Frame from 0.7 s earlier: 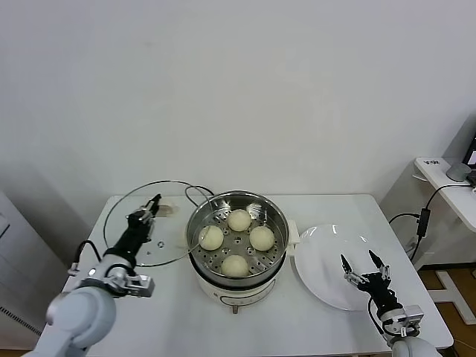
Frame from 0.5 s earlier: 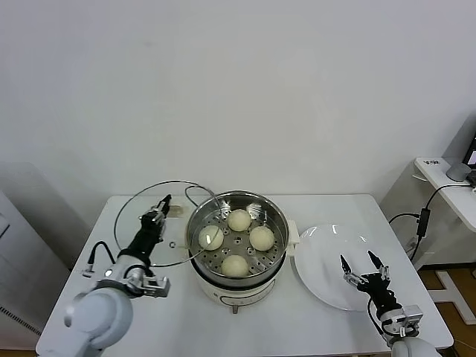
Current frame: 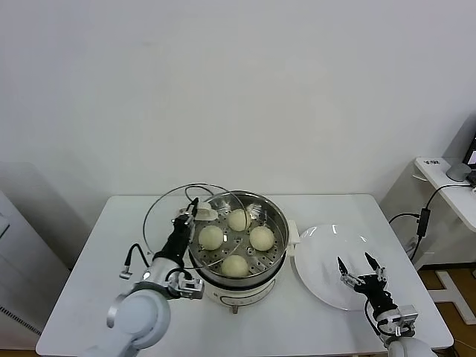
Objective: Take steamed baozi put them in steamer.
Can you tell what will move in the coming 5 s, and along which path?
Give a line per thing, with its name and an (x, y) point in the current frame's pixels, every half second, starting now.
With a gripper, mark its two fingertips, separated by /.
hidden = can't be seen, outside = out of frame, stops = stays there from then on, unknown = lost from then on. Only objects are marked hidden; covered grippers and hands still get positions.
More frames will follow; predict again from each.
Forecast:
glass lid with white handle: (195, 225) (209, 227) (223, 229) (235, 231) (238, 232) stops
robot's left gripper: (194, 199)/(194, 201) (215, 199)/(216, 200) (228, 201)/(228, 203) (234, 205)/(234, 206) (238, 206)/(238, 207) (239, 208)/(239, 210) (238, 209)/(238, 213) (231, 203)/(240, 224) (181, 176)/(211, 197) (134, 202)/(162, 208) (126, 232)/(153, 234)
robot's right gripper: (368, 255)/(342, 257) (369, 259)/(343, 261) (369, 261)/(344, 263) (371, 263)/(345, 265) (372, 265)/(347, 266) (372, 266)/(346, 267) (373, 266)/(347, 267) (369, 262)/(344, 263) (365, 253)/(340, 254) (366, 248)/(339, 250) (368, 253)/(340, 253)

